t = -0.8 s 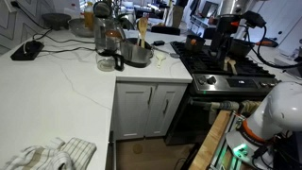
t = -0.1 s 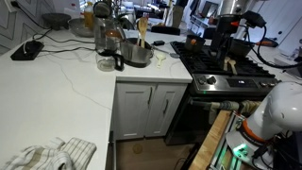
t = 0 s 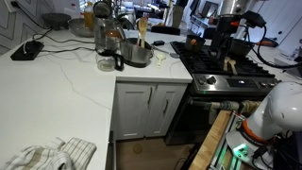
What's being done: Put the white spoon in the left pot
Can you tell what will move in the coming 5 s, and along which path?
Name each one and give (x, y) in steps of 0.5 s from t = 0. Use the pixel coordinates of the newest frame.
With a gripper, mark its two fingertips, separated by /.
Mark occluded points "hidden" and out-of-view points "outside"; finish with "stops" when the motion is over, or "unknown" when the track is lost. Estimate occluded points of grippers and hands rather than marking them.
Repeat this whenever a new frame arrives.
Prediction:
white plastic spoon: (160, 59) (160, 59) (160, 59) (160, 59) (160, 59) (160, 59) (160, 59) (160, 59) (162, 57) (168, 52) (175, 43)
gripper: (221, 61)/(213, 62) (204, 61)/(192, 59) (183, 61)/(169, 59) (178, 62)/(165, 60) (178, 61)/(165, 59) (174, 61)/(162, 59) (169, 64)/(157, 62) (163, 65)/(157, 64) (161, 64)/(158, 64) (168, 59)/(165, 58) (176, 49)/(173, 48)

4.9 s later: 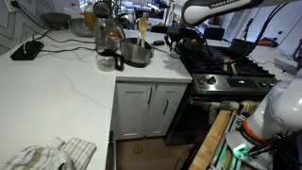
white plastic spoon: (174, 45) (177, 40) (181, 34) (185, 29) (191, 29) (193, 32) (193, 36) (193, 37) stops
gripper: (174, 52)/(171, 51) (181, 42)/(178, 41) (182, 41)/(178, 40) (184, 36)/(181, 35) (191, 32)/(188, 30) (193, 32)/(191, 30) (193, 34)/(191, 33) (192, 35)/(191, 33) (190, 38)/(189, 36) (191, 38)/(187, 33) (192, 34)/(183, 28)

